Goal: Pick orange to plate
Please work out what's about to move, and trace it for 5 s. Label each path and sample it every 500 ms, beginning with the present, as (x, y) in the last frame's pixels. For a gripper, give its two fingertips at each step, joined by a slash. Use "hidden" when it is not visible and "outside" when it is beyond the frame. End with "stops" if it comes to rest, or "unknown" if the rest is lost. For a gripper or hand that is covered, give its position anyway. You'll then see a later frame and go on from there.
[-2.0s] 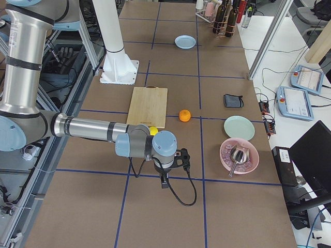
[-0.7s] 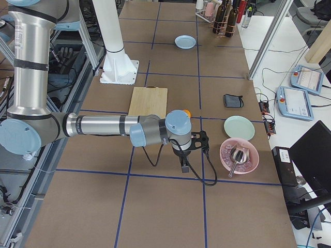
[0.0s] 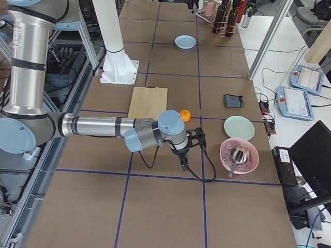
light blue plate: (185, 42) (185, 42) (185, 42) (185, 42) (185, 45) (186, 54) (186, 63) (186, 70) (185, 71) (185, 73) (184, 74)
robot's left gripper: (199, 10)/(194, 14) (192, 27)/(191, 31) (189, 34)/(188, 37) (187, 37)/(186, 39) (187, 38)/(187, 38) (191, 40)/(191, 41) (192, 52)/(192, 52) (185, 66)/(185, 66) (184, 67)/(184, 68) (189, 50)/(187, 56) (202, 20)/(198, 26)

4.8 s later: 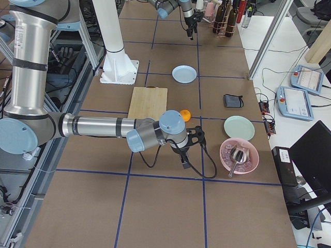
orange fruit: (185, 116) (185, 116) hidden hidden hidden (185, 116) (185, 116) (185, 115) (185, 114) (187, 99) (187, 82)
robot's left gripper: (196, 34)/(192, 41) (204, 9)/(199, 14) outside/(193, 4) outside/(184, 2) stops
robot's right gripper: (183, 147)/(187, 164) (182, 146)/(186, 163) (182, 144)/(186, 161) (187, 132)/(192, 148) (195, 111)/(199, 124) (193, 106)/(196, 117) (187, 107)/(190, 117) (185, 112)/(188, 122) (185, 112)/(187, 119) (188, 91)/(189, 99) (191, 72)/(191, 78)

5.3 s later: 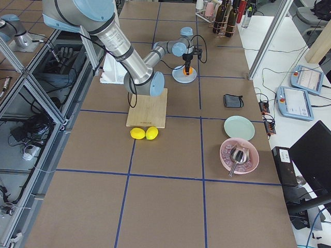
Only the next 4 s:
robot's right gripper: (189, 69)/(188, 75) (187, 69)/(186, 76) (194, 67)/(193, 75) (204, 76)/(207, 86) (209, 106)/(216, 118) (198, 146)/(205, 161) (179, 166)/(182, 184) (177, 165)/(180, 184) (177, 164)/(180, 183)

